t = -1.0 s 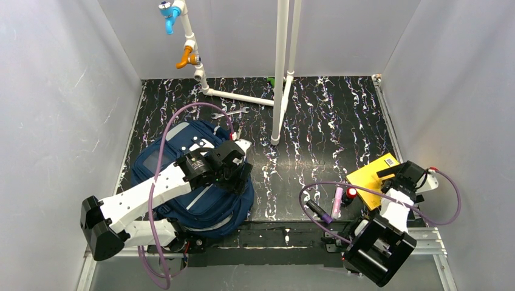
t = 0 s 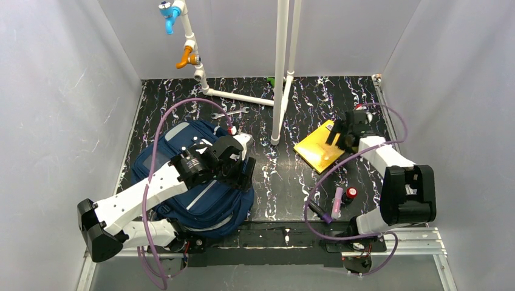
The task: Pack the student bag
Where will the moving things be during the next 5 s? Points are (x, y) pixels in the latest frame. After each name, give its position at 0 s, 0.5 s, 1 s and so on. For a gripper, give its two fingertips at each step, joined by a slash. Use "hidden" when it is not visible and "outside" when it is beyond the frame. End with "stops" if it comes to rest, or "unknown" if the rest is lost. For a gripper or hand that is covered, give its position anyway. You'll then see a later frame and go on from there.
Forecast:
yellow book: (324, 146) (321, 149) (311, 156) (301, 162) (298, 158) (288, 148) (275, 147) (271, 149) (269, 151) (267, 154) (267, 161)
left gripper: (245, 189)/(253, 164) (252, 188)/(259, 161) (270, 181)/(271, 155) (287, 173)/(282, 150) (285, 173)/(279, 150) (281, 179)/(276, 154) (276, 184)/(274, 159) (271, 167)/(271, 148) (265, 145)/(268, 132) (259, 127)/(265, 120) (259, 144)/(267, 136)
right gripper: (328, 141)/(339, 148) (334, 125)/(344, 133) (323, 140)/(333, 147) (319, 153)/(329, 159) (317, 149)/(326, 156) (300, 135)/(311, 142) (277, 141)/(289, 147) (271, 142)/(282, 149) (269, 142)/(279, 149) (267, 142)/(276, 150) (261, 148)/(271, 154)

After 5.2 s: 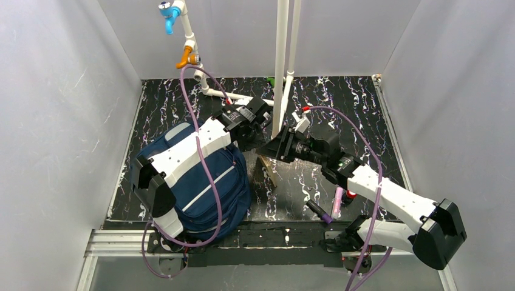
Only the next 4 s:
yellow book: (266, 164) (257, 159) (253, 167) (251, 173) (259, 160) (299, 158) (301, 181) (295, 191) (291, 193)
left gripper: (259, 147)/(267, 138) (244, 149)/(250, 144) (238, 158)/(243, 154) (236, 163)/(241, 159) (225, 158)/(230, 151) (244, 190)/(251, 183) (250, 195)/(259, 189) (249, 192)/(258, 187) (249, 191)/(257, 186)
right gripper: (257, 150)/(269, 157) (267, 159)/(276, 165) (270, 173)/(276, 177) (274, 180)/(279, 184) (275, 167)/(281, 171) (308, 165)/(313, 171) (309, 184)/(315, 189) (302, 191)/(308, 195) (298, 193)/(304, 196)

